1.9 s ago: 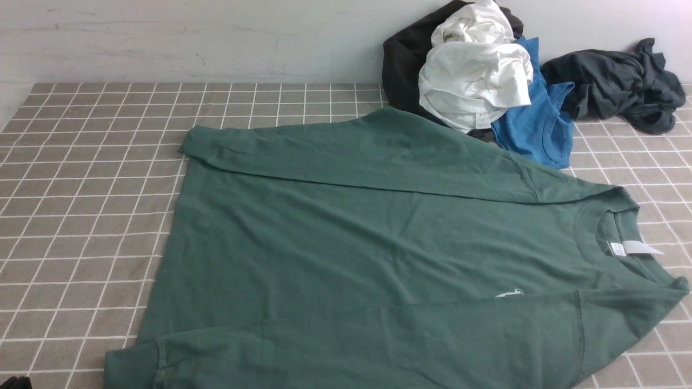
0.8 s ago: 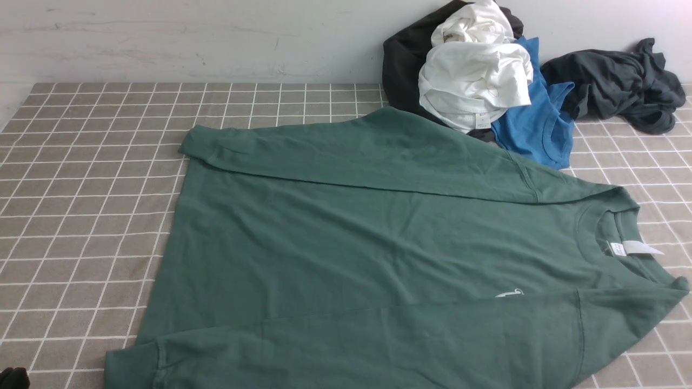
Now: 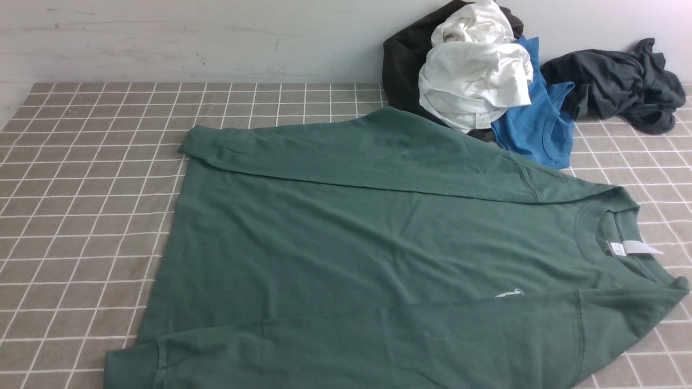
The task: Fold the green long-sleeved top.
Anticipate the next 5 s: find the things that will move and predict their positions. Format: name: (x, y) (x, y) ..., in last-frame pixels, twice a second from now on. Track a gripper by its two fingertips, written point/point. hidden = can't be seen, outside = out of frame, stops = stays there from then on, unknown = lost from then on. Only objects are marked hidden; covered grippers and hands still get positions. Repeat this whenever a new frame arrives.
robot's left gripper: outside (85, 291)/(87, 291) (118, 360)/(161, 357) (115, 367)/(156, 361) (102, 367)/(143, 364) (132, 358)/(136, 357) (164, 163)/(168, 164) (164, 140)/(196, 140) (191, 153)/(208, 150) (200, 122)/(201, 122) (188, 142)/(212, 143)
robot's right gripper: outside outside (562, 344)/(562, 344) (553, 340)/(553, 340) (551, 338)/(551, 338) (551, 338)/(551, 338) (551, 338)/(551, 338) (551, 338)/(551, 338) (548, 324)/(548, 324) (548, 320)/(548, 320) (545, 326)/(545, 326)

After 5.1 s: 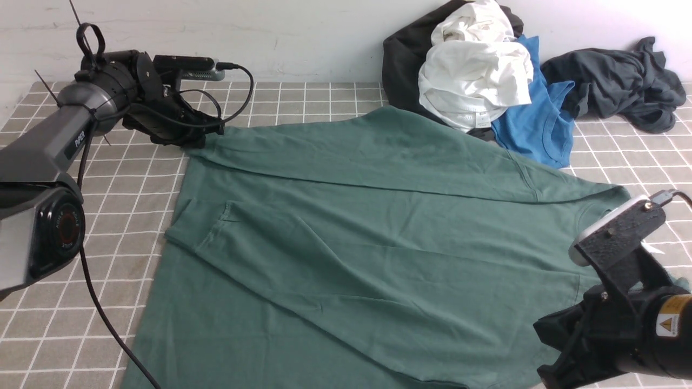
green long-sleeved top: (377, 258) (376, 258) (377, 267) (377, 267) (377, 267) (376, 268) (375, 268) (375, 256) (373, 199) (395, 202) (395, 202)
robot's left gripper: (194, 142)/(205, 143) (183, 113)/(185, 113) (156, 237)/(161, 238) (140, 286)/(170, 315) outside outside outside (146, 372)/(147, 373) (163, 119)/(164, 120) (195, 132)/(213, 137) (201, 71)/(217, 74)
robot's right gripper: (543, 331)/(543, 331) (544, 332)/(544, 332) (551, 320)/(551, 320) (564, 333)/(564, 333) (549, 339)/(549, 339) (573, 369)/(575, 361) (597, 374)/(588, 331) (581, 336)/(581, 335) (552, 165)/(553, 165) (515, 149)/(529, 139) (416, 191)/(416, 191)

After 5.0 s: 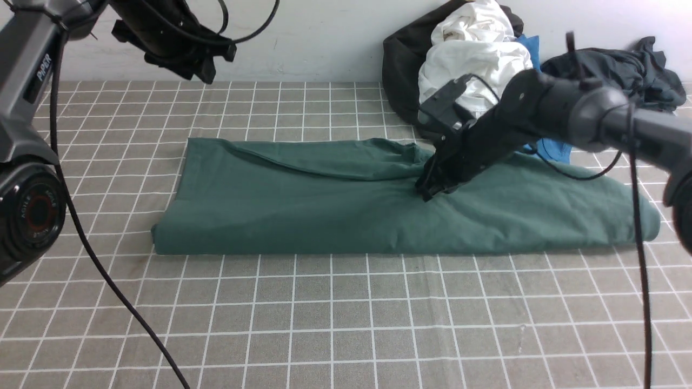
green long-sleeved top: (395, 202) (394, 197) (394, 193) (393, 193) (405, 191) (462, 189) (391, 200) (385, 204) stops
robot's left gripper: (201, 71)/(217, 74) (208, 11)/(210, 11) (92, 126)/(95, 127) (68, 257)/(71, 258) (57, 271)/(60, 273) (70, 253)/(73, 254) (71, 253)/(75, 254) (89, 254)/(92, 255) (83, 209)/(86, 211) outside/(4, 287) outside
robot's right gripper: (416, 191)/(416, 191) (451, 96)/(452, 96) (592, 189)/(604, 189) (600, 210)/(638, 218) (643, 182)/(646, 182) (547, 62)/(549, 62) (280, 173)/(288, 172) (308, 144)/(325, 135) (301, 199)/(301, 198) (416, 47)/(416, 47) (558, 272)/(558, 272)

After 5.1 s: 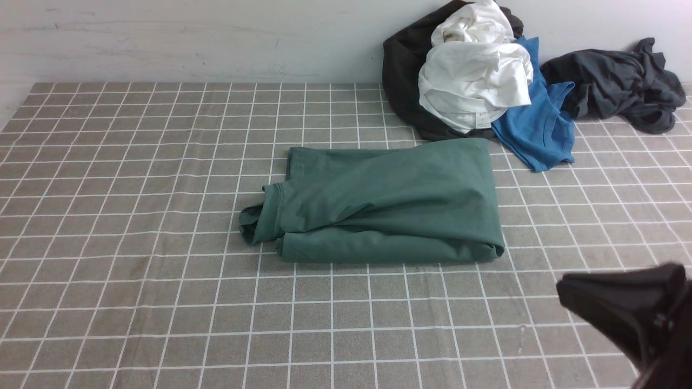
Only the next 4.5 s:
robot's left gripper: outside outside outside/(4, 304) (1, 303)/(6, 305) (2, 304)/(6, 306) (19, 354)/(23, 354) outside outside stops
robot's right gripper: (563, 281)/(563, 281) outside outside outside stops

